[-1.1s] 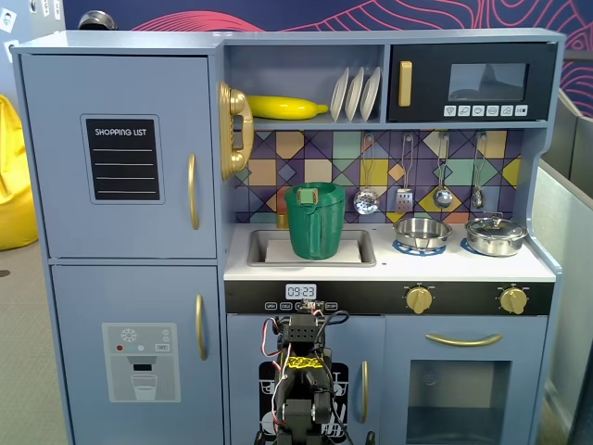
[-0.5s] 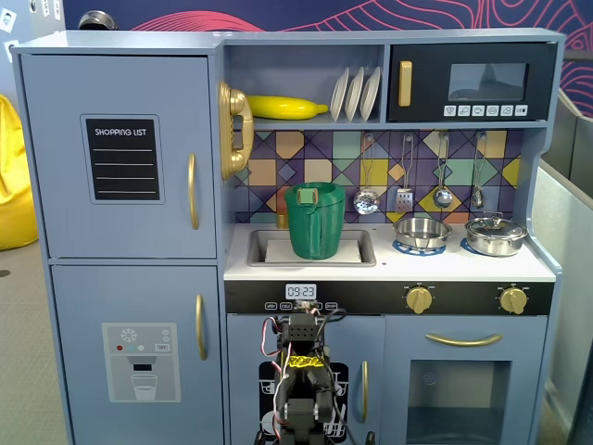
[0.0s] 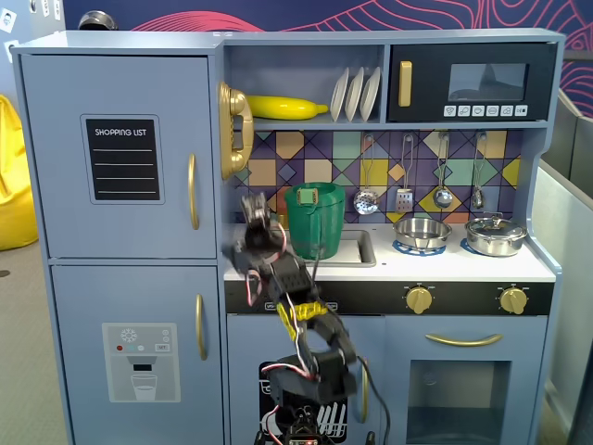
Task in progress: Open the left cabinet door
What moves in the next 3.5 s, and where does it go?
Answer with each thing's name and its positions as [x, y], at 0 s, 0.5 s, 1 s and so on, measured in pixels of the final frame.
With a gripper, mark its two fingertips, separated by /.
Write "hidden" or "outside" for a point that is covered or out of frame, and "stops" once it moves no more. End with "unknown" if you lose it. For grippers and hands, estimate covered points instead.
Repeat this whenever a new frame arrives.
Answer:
blue cabinet door with shopping list: [123, 159] [123, 159] [123, 159] [118, 165] [114, 167] [101, 172] [86, 178] [72, 180]
gripper: [233, 235]/[243, 232] [195, 166]/[214, 159] [189, 171]/[207, 166] [157, 189]/[173, 182] [197, 193]/[211, 188] [218, 189]/[219, 189] [147, 214]/[148, 214] [226, 243]/[227, 243]

